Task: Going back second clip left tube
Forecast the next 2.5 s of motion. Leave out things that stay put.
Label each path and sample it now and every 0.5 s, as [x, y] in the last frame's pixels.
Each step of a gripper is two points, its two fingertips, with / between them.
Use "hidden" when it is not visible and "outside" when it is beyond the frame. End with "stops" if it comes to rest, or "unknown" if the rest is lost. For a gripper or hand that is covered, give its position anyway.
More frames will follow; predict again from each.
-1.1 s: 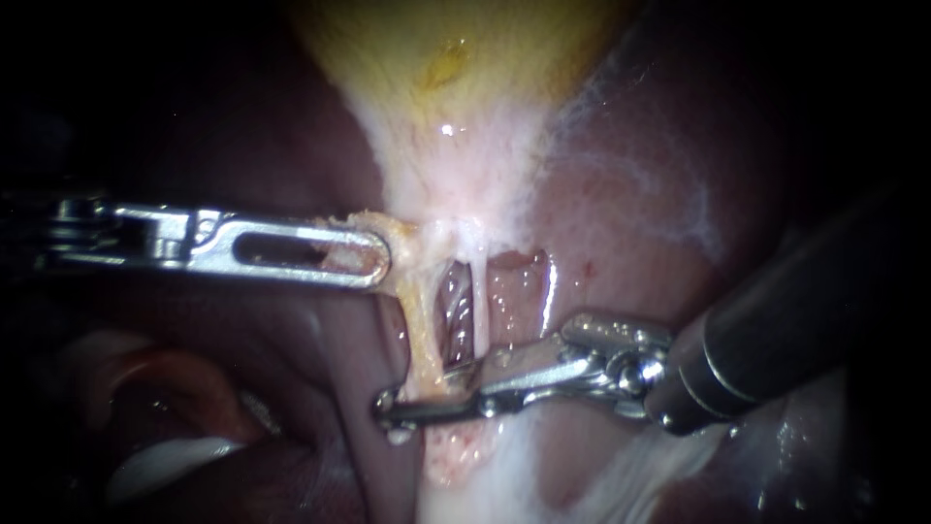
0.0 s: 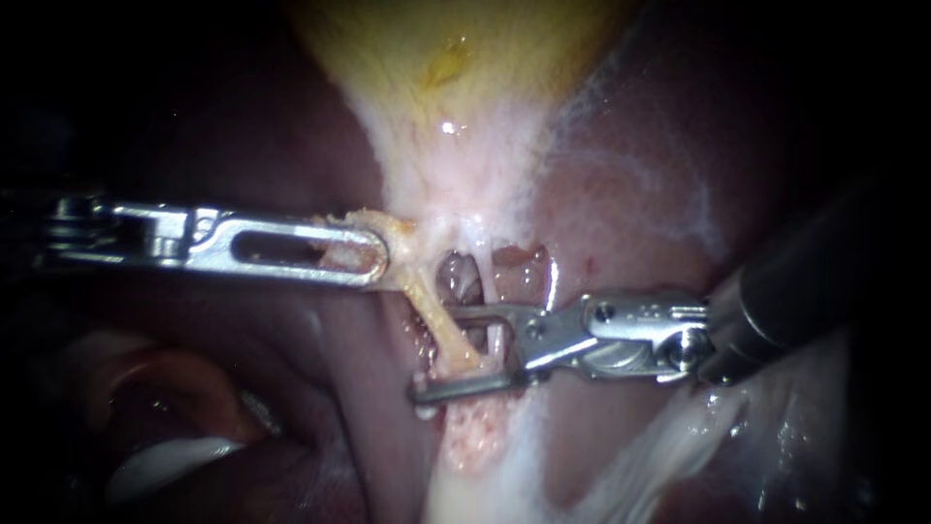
yellowish tube (cystic duct): [439, 325] [427, 323] [417, 323] [417, 323] [428, 324] [441, 326]
white surgical clip: [458, 377] [451, 383] [424, 380] [422, 380] [425, 380] [430, 381]
left gripper: [387, 261]/[380, 246] [385, 259]/[377, 245] [384, 259]/[377, 245] [383, 260]/[376, 246] [402, 258]/[395, 244] [427, 255]/[419, 242]
right gripper: [429, 317]/[412, 392] [458, 316]/[455, 396] [490, 296]/[489, 380] [553, 254]/[554, 346] [570, 247]/[572, 340] [575, 247]/[578, 342]

